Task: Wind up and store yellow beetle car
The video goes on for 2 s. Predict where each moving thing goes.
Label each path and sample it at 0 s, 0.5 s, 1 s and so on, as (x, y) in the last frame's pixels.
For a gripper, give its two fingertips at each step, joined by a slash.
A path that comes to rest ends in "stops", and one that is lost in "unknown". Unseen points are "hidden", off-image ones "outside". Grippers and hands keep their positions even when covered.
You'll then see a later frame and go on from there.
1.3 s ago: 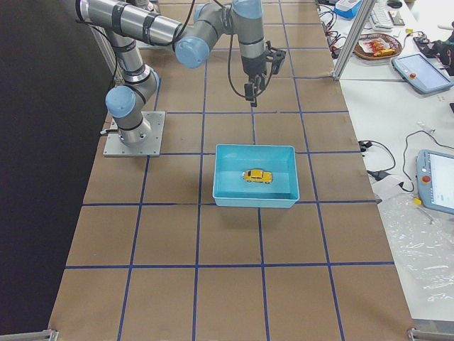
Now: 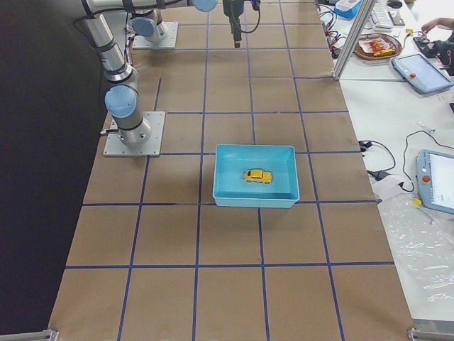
robot's right gripper: (235, 36)/(237, 49) (248, 42)/(250, 55) (246, 46)/(248, 60) stops

